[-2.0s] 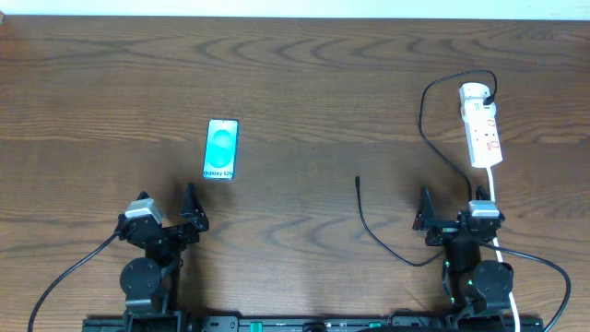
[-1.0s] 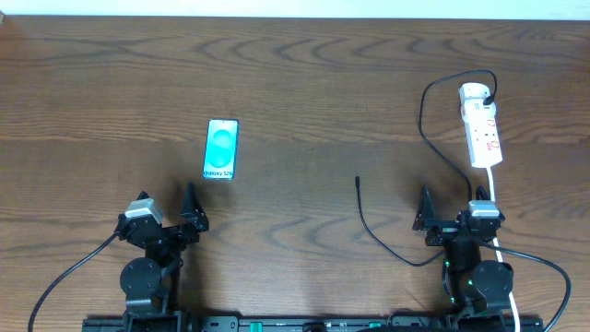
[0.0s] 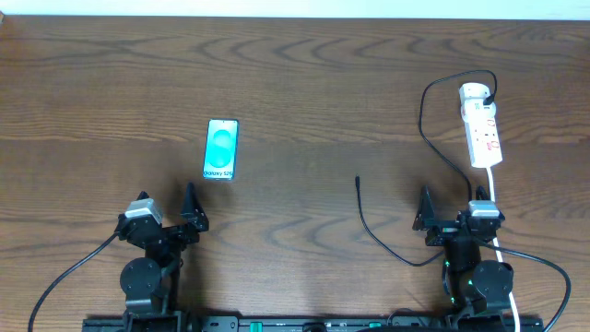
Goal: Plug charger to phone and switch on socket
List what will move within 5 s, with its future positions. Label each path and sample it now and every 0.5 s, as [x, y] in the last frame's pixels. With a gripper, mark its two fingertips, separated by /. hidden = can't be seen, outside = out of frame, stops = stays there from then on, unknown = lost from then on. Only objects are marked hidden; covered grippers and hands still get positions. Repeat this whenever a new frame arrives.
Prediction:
robot's left gripper: [147, 193]/[191, 187] [151, 192]/[195, 187] [148, 127]/[197, 123] [167, 130]/[211, 125] [170, 126]/[216, 122] [191, 134]/[233, 133] [194, 143]/[234, 142] [195, 139]/[235, 137] [195, 143]/[235, 141] [200, 142]/[240, 142] [203, 143]/[242, 143]

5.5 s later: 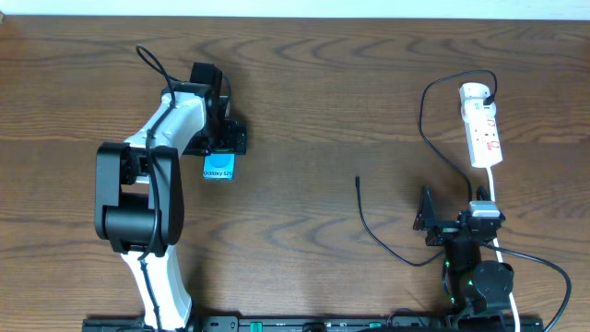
blue-screen Galaxy phone: [220, 148] [220, 148] [220, 148] [220, 148] [220, 148] [221, 146] [222, 145] [231, 130] [239, 119] [246, 113] [251, 107]
robot's left gripper: [203, 150]/[242, 151] [203, 150]/[242, 150] [206, 150]/[239, 150] [209, 150]/[236, 150] [209, 149]/[236, 150] [210, 147]/[236, 147] [209, 148]/[236, 148] [205, 121]/[235, 114] [250, 135]/[265, 108] [253, 125]/[252, 87] [254, 123]/[251, 83]

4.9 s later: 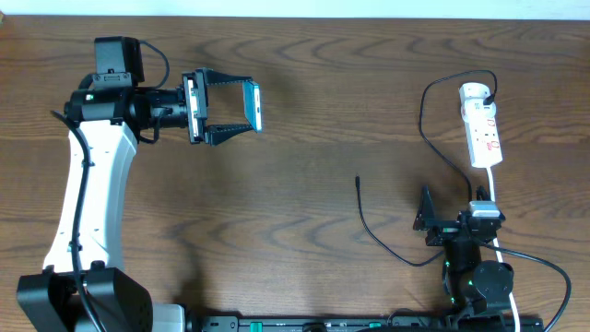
blue-screen Galaxy phone: [252, 107] [243, 113] [216, 140] [210, 147] [210, 149] [209, 151] [217, 149] [224, 147] [230, 145] stops
robot's left gripper: [254, 123]/[251, 83] [241, 122]/[243, 87] [197, 152]/[213, 124] [198, 161]/[217, 137] [198, 161]/[217, 136] [198, 162]/[217, 137] [201, 163]/[217, 137] [219, 161]/[225, 131] [234, 159]/[236, 129] [239, 159]/[236, 129] [239, 159]/[235, 129]
robot's right gripper: [425, 187]/[476, 188] [425, 187]/[476, 188] [425, 187]/[476, 188] [425, 187]/[476, 188] [426, 184]/[479, 181] [375, 103]/[415, 94] [313, 80]/[324, 95] [250, 122]/[270, 128] [245, 127]/[266, 133] [241, 132]/[263, 137] [230, 144]/[247, 145]

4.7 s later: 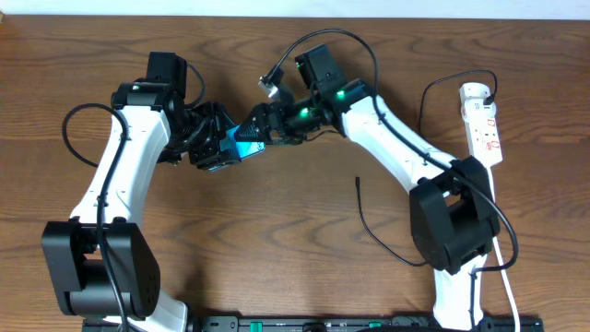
blue-screen Galaxy phone: [234, 148] [234, 148] [234, 148] [233, 148] [232, 148] [232, 149] [233, 150] [237, 152] [239, 143] [247, 104] [254, 64]
robot's left gripper: [239, 159]/[235, 129] [239, 159]/[235, 129] [240, 160]/[236, 131] [239, 161]/[235, 131] [237, 162]/[233, 132] [237, 162]/[234, 132] [237, 162]/[235, 132] [232, 142]/[232, 141] [233, 145]/[233, 103] [224, 91]/[224, 48] [237, 92]/[244, 55]
robot's right gripper: [235, 139]/[257, 142] [233, 144]/[245, 145] [235, 144]/[244, 145] [237, 145]/[247, 146] [236, 145]/[247, 146] [237, 143]/[245, 145] [234, 148]/[239, 149] [237, 154]/[237, 154] [246, 146]/[246, 146] [286, 108]/[287, 108] [275, 54]/[275, 54]

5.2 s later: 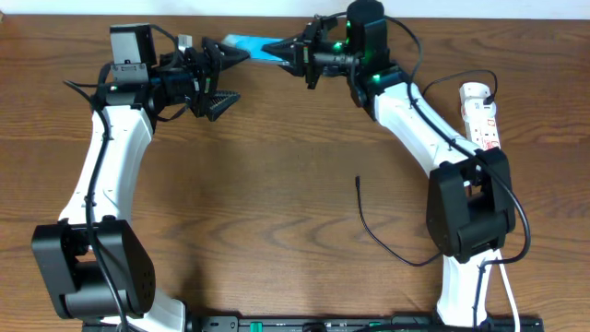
blue-screen Galaxy phone: [257, 49] [250, 58] [241, 66] [237, 66] [238, 61] [237, 57] [235, 53] [234, 53] [235, 54] [231, 56] [222, 67]
robot's left gripper: [239, 92]/[248, 56] [234, 88]/[239, 55] [234, 81]/[235, 61] [238, 76]/[240, 57] [237, 68]/[239, 47] [236, 62]/[239, 40] [237, 55]/[237, 47] [236, 49]/[236, 46] [235, 49]/[235, 47] [231, 49]/[232, 47] [194, 55]/[194, 53]
robot's right gripper: [262, 52]/[262, 52] [247, 62]/[247, 62] [247, 67]/[248, 68] [240, 70]/[240, 71] [239, 66]/[239, 66] [239, 60]/[239, 60] [238, 58]/[239, 58] [237, 55]/[237, 56] [233, 52]/[235, 67] [226, 40]/[236, 82] [257, 50]/[270, 83]

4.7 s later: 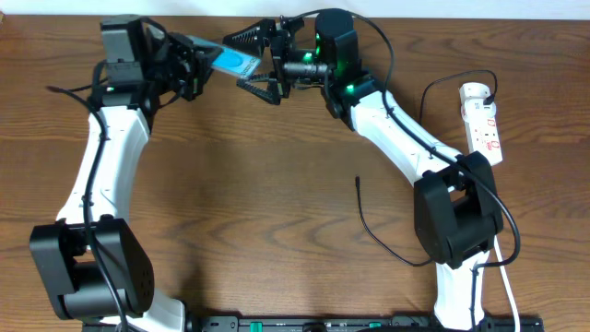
blue-screen Galaxy phone: [224, 57] [220, 73] [216, 89] [237, 107] [260, 119] stops
robot's left gripper: [219, 53]/[219, 51] [180, 54]/[180, 52] [201, 73]/[201, 72] [254, 109]/[255, 108] [265, 114]/[265, 113] stops
robot's right gripper: [228, 44]/[240, 81] [272, 63]/[288, 94] [311, 127]/[347, 143] [346, 142]/[390, 147] [348, 157]/[392, 158] [330, 183]/[371, 183] [337, 188]/[369, 191] [344, 190]/[365, 193] [348, 190]/[359, 191] [352, 190]/[355, 191] [354, 190]/[354, 190]

